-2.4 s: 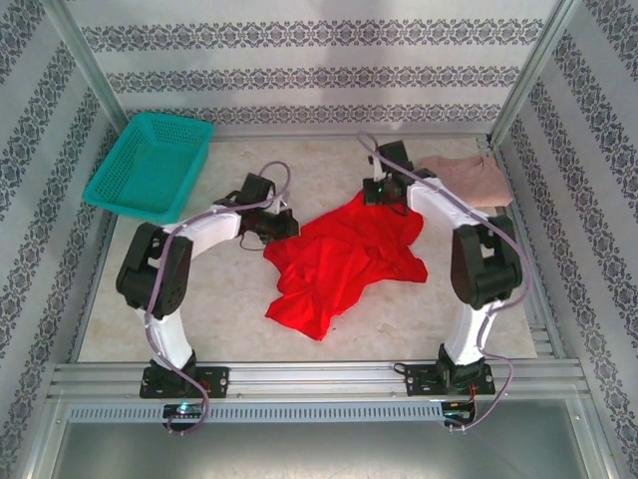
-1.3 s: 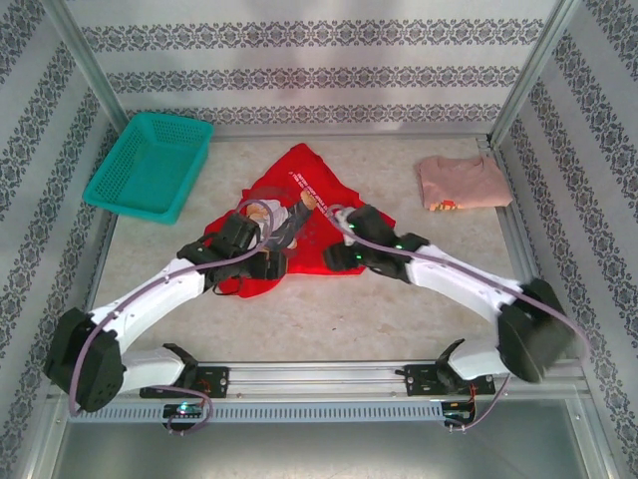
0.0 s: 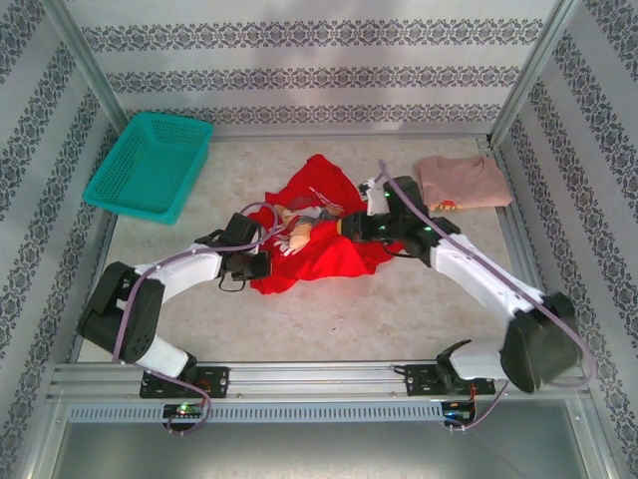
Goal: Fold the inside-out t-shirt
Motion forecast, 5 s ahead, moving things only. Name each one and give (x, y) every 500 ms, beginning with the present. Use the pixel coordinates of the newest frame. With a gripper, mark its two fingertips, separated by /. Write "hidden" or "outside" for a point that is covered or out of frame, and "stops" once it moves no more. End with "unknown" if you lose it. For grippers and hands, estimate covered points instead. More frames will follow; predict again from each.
red t-shirt: (319, 235) (344, 269) (346, 280) (346, 280) (344, 278) (341, 275) stops
robot's left gripper: (267, 271)/(267, 271) (271, 266)/(271, 266) (275, 278)/(276, 278) (273, 274)/(273, 274) (264, 265)/(286, 275) (303, 250)/(304, 251) (307, 251)/(307, 251) (305, 248)/(305, 248) (265, 231)/(285, 236) (308, 243)/(313, 246) (313, 245)/(313, 245)
robot's right gripper: (337, 228)/(338, 228) (378, 217)/(379, 217) (313, 281)/(328, 264) (319, 274)/(320, 273) (312, 230)/(312, 230) (336, 212)/(340, 212) (319, 263)/(329, 255) (315, 260)/(315, 259) (315, 232)/(316, 232) (313, 220)/(313, 220) (341, 247)/(355, 240)

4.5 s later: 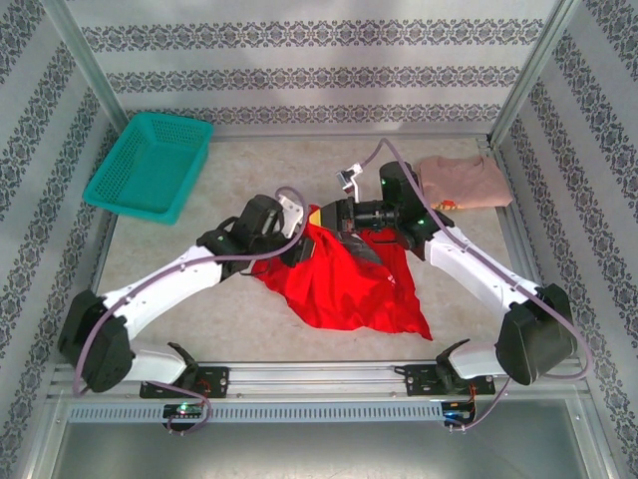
robot's left gripper: (307, 243)/(313, 246) (313, 244)/(313, 245) (313, 247)/(314, 247) (297, 246)/(299, 247) (274, 245)/(293, 256) (316, 252)/(316, 252) (312, 229)/(312, 229) (311, 229)/(311, 229) (310, 234)/(310, 234) (303, 229)/(303, 229) (294, 218)/(294, 217)
robot's right gripper: (312, 220)/(312, 220) (342, 246)/(355, 238) (325, 250)/(338, 243) (326, 237)/(327, 237) (327, 230)/(327, 230) (328, 230)/(328, 230) (341, 235)/(353, 229) (316, 258)/(326, 249) (313, 239)/(323, 231) (325, 239)/(325, 238) (333, 237)/(335, 235)

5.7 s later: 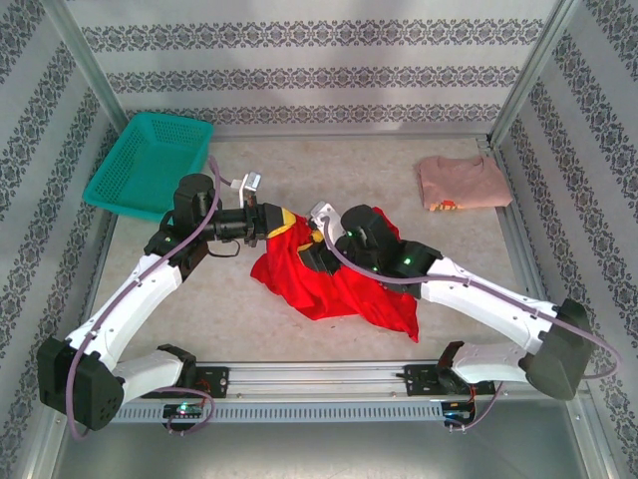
robot's left gripper: (294, 220)/(294, 220) (290, 220)/(290, 219) (276, 228)/(286, 228) (303, 231)/(311, 235) (316, 225)/(316, 225) (329, 221)/(329, 221) (321, 217)/(328, 218) (310, 230)/(323, 237) (321, 233)/(321, 233) (304, 227)/(304, 227) (299, 227)/(299, 227)
robot's right gripper: (300, 249)/(311, 239) (317, 233)/(317, 233) (317, 227)/(317, 226) (321, 228)/(322, 228) (324, 229)/(324, 229) (323, 257)/(336, 243) (326, 238)/(326, 237) (332, 231)/(333, 230) (340, 234)/(341, 234) (346, 241)/(349, 238) (348, 245)/(348, 245)

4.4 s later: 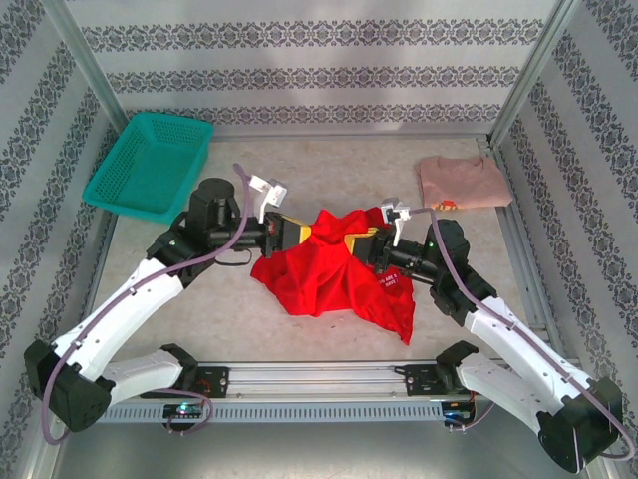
robot's left gripper: (309, 230)/(309, 231) (304, 229)/(304, 229) (276, 240)/(288, 243) (281, 245)/(302, 250) (299, 244)/(299, 244) (278, 217)/(278, 218) (277, 230)/(277, 230) (277, 236)/(277, 236) stops
robot's right gripper: (345, 238)/(347, 236) (348, 245)/(349, 245) (331, 254)/(331, 254) (325, 252)/(325, 252) (327, 252)/(328, 252) (349, 241)/(349, 241) (347, 241)/(349, 240) (341, 252)/(350, 247) (322, 249)/(334, 236) (315, 241)/(316, 239) (338, 224)/(339, 224)

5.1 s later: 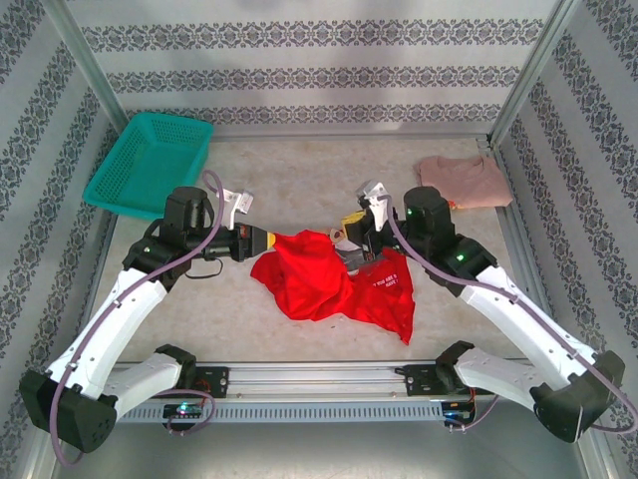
red t-shirt: (342, 272) (342, 272) (341, 271) (340, 269) (340, 270) (341, 271) (339, 271) (337, 271) (334, 269) (329, 266) (322, 263)
robot's left gripper: (274, 239)/(274, 239) (274, 239)/(274, 239) (274, 239)/(274, 239) (271, 236)/(271, 236) (264, 221)/(264, 221) (273, 240)/(273, 240) (266, 236)/(266, 236) (242, 227)/(242, 227) (227, 221)/(227, 221) (202, 205)/(203, 205) (205, 208)/(205, 208)
robot's right gripper: (341, 224)/(342, 224) (303, 240)/(315, 223) (311, 238)/(312, 236) (335, 223)/(336, 223) (340, 222)/(340, 221) (349, 225)/(350, 225) (344, 233)/(362, 229) (378, 264)/(402, 265) (390, 258)/(390, 258) (383, 219)/(397, 220) (386, 288)/(405, 289)

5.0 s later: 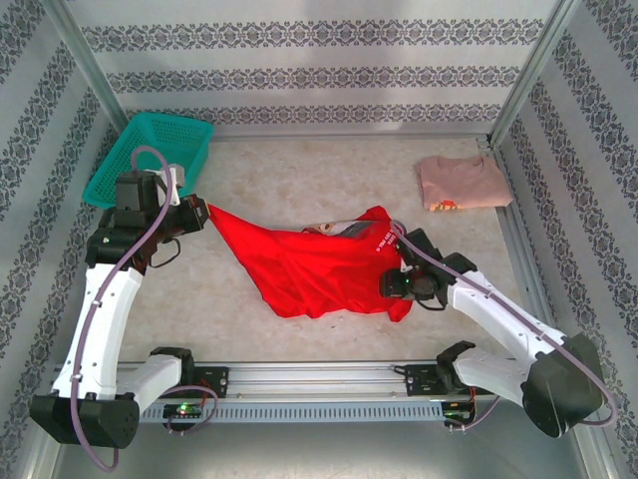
red t-shirt: (322, 263) (322, 263) (322, 263) (317, 260) (305, 251) (302, 232) (304, 206) (291, 226) (282, 240) (278, 249) (278, 249)
robot's left gripper: (205, 208)/(205, 208) (207, 209)/(207, 209) (207, 209)/(207, 209) (208, 210)/(208, 210) (196, 206)/(196, 206) (122, 114)/(122, 114) (1, 77)/(2, 77) (130, 56)/(131, 56) (191, 122)/(213, 114) (234, 219)/(258, 210) (296, 271)/(317, 278)
robot's right gripper: (386, 287)/(405, 289) (394, 300)/(408, 301) (400, 301)/(410, 302) (400, 306)/(407, 308) (414, 260)/(414, 260) (467, 154)/(467, 154) (568, 155)/(570, 155) (448, 101)/(449, 101) (389, 136)/(405, 135) (363, 287)/(381, 283) (374, 284)/(374, 284)

